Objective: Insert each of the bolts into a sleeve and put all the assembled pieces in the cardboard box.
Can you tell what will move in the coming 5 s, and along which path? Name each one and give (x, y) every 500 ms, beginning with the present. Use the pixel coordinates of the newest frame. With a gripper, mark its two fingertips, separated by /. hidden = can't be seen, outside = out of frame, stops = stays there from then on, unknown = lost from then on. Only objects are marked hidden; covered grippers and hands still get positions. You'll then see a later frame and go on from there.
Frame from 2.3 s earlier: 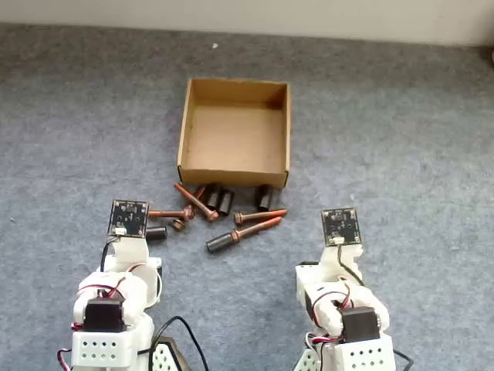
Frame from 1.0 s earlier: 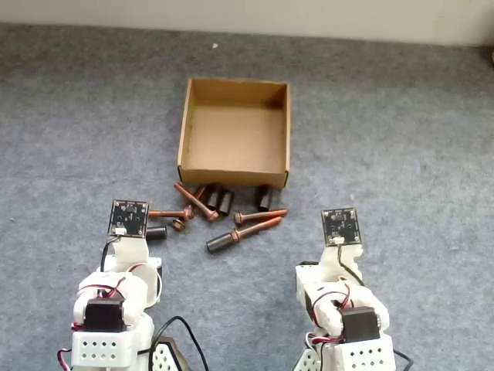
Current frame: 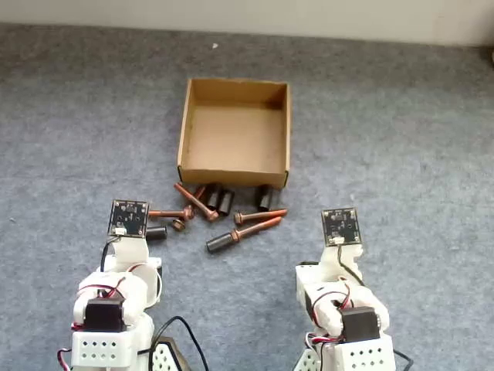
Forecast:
black sleeve: (265, 198) (265, 198) (265, 198) hidden hidden hidden hidden hidden (288, 207) (305, 216) (304, 220)
left gripper: (133, 265)/(144, 266) (133, 265)/(144, 266) (133, 265)/(144, 266) (133, 265)/(144, 266) (133, 265)/(144, 266) (133, 265)/(144, 266) (133, 265)/(144, 266) (133, 265)/(144, 266) (133, 265)/(144, 266) (129, 262)/(141, 263) (118, 237)/(138, 248)
right gripper: (316, 268)/(326, 267) (318, 249)/(328, 247) (301, 223)/(319, 220) (266, 209)/(289, 205) (252, 203)/(276, 199) (254, 200)/(273, 198) (261, 198)/(276, 196) (269, 199)/(284, 197) (281, 205)/(296, 204) (297, 218)/(313, 219) (295, 221)/(312, 222)

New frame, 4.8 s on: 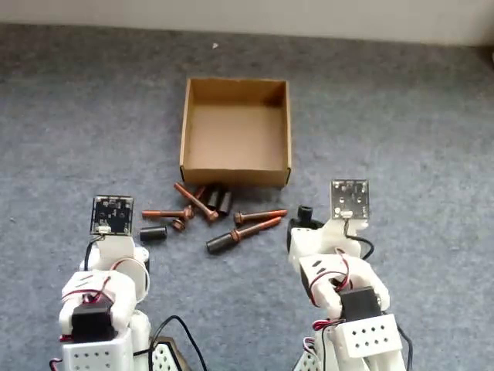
black sleeve: (304, 218) (304, 222) (304, 222) (304, 223) (303, 224) (303, 224) (303, 225) (304, 220) (288, 203) (242, 194) (218, 201)
black sleeve: (225, 202) (225, 202) (225, 202) (225, 202) (225, 202) (230, 202) (235, 202) stops
copper bolt: (168, 213) (168, 213) (168, 213) (168, 213) (168, 213) hidden hidden hidden hidden (189, 159) (202, 172)
left gripper: (118, 252)/(134, 254) (118, 216)/(144, 240) (130, 207)/(152, 231) (147, 204)/(164, 227) (163, 202)/(175, 222) (172, 202)/(180, 217) (179, 203)/(184, 213) (171, 180)/(178, 187) (173, 160)/(184, 164) (181, 157)/(195, 157) (191, 171)/(207, 172)
right gripper: (296, 219)/(313, 220) (295, 223)/(312, 225) (295, 223)/(312, 225) (295, 224)/(312, 226) (295, 225)/(312, 227) (295, 226)/(312, 228) (295, 226)/(312, 228) (295, 221)/(312, 223) (277, 205)/(297, 205) (230, 199)/(251, 193) (207, 209)/(225, 194)

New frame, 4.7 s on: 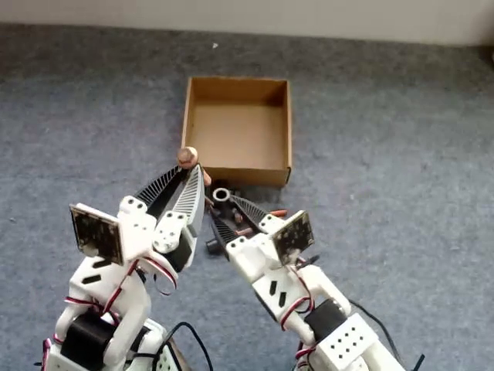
black sleeve: (222, 199) (216, 202) (216, 202) (216, 202) (220, 199) (218, 199) (215, 207) (211, 215) (208, 220) (207, 223) (235, 216)
copper bolt: (194, 166) (208, 175) (204, 179) (205, 182) (210, 186) (194, 185) (195, 195) (195, 204) (199, 214) (202, 221) (232, 215)
left gripper: (184, 165)/(198, 165) (195, 175)/(212, 176) (191, 178)/(208, 180) (193, 182)/(210, 184) (196, 185)/(214, 189) (180, 183)/(219, 189) (182, 185)/(221, 191) (183, 187)/(223, 194) (186, 182)/(223, 191) (188, 175)/(223, 187) (161, 179)/(186, 186)
right gripper: (211, 206)/(230, 196) (205, 210)/(222, 193) (205, 209)/(221, 192) (205, 209)/(221, 192) (210, 206)/(225, 187) (208, 209)/(223, 190) (205, 218)/(221, 199) (202, 226)/(219, 207) (199, 230)/(218, 210) (197, 233)/(217, 211) (224, 224)/(245, 207)

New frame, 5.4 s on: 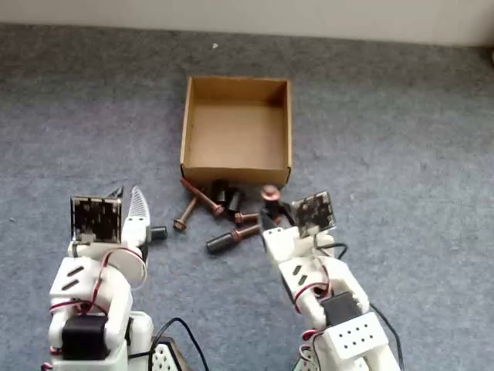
black sleeve: (272, 207) (272, 158) hidden hidden (277, 139) stops
black sleeve: (235, 202) (235, 202) (235, 202) (235, 202) hidden hidden hidden hidden (287, 209) (300, 205) (310, 201)
copper bolt: (272, 206) (272, 159) hidden hidden (276, 145) stops
left gripper: (123, 186)/(136, 186) (115, 207)/(128, 207) (116, 210)/(128, 210) (116, 210)/(128, 210) (116, 210)/(128, 210) (116, 210)/(128, 210) (116, 210)/(129, 210) (116, 211)/(129, 211) (115, 212)/(132, 215) (122, 201)/(149, 218) (156, 190)/(172, 221)
right gripper: (260, 212)/(282, 202) (260, 160)/(282, 156) (252, 126)/(276, 124) (249, 126)/(277, 124) (232, 186)/(260, 183) (230, 199)/(253, 196) (232, 197)/(251, 195) (239, 196)/(254, 195) (267, 202)/(284, 202) (291, 201)/(309, 203) (301, 197)/(319, 201)

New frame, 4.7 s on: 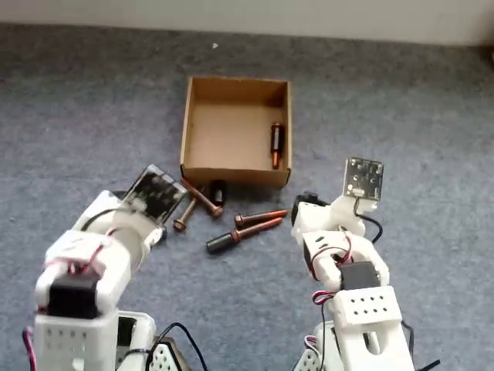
black sleeve: (309, 202) (311, 200) (315, 199) (319, 199) (323, 198) (313, 200) (302, 202) (283, 207) (251, 215) (218, 224) (220, 223)
black sleeve: (218, 192) hidden hidden hidden hidden hidden hidden (222, 182) stops
copper bolt: (202, 197) hidden hidden hidden hidden hidden hidden hidden hidden (208, 184) (212, 190)
left gripper: (127, 192)/(159, 220) (174, 188)/(180, 223) (184, 187)/(187, 215) (193, 186)/(194, 207) (203, 185)/(201, 199) (199, 178)/(201, 189) (194, 171)/(201, 178) (193, 167)/(203, 172) (195, 168)/(210, 174) (198, 170)/(217, 175) (203, 175)/(221, 180)
right gripper: (299, 199)/(317, 202) (302, 196)/(320, 200) (306, 195)/(324, 199) (311, 194)/(328, 199) (315, 192)/(333, 198) (304, 195)/(322, 198) (292, 197)/(311, 197) (272, 204)/(290, 199) (240, 218)/(256, 204) (207, 231)/(222, 209) (212, 230)/(226, 207)

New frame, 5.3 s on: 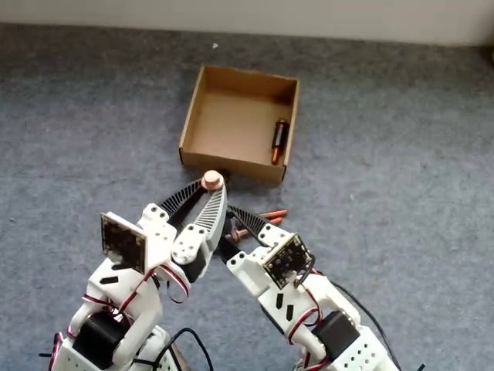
black sleeve: (222, 223) (260, 201) (284, 184) (287, 174) (270, 137) (263, 133) hidden hidden hidden (265, 142) hidden
copper bolt: (215, 194) (258, 189) (284, 182) (287, 173) (270, 137) (263, 132) (263, 137) stops
left gripper: (206, 178)/(224, 183) (183, 182)/(213, 187) (155, 192)/(187, 196) (119, 210)/(136, 211) (112, 213)/(126, 214) stops
right gripper: (215, 230)/(228, 206) (249, 198)/(269, 189) (271, 175)/(294, 174) (274, 166)/(298, 164) (258, 132)/(280, 130) (255, 118)/(278, 117) (246, 137)/(275, 134) (234, 155)/(260, 151) (223, 171)/(243, 168) (216, 186)/(231, 182) (225, 190)/(240, 186)

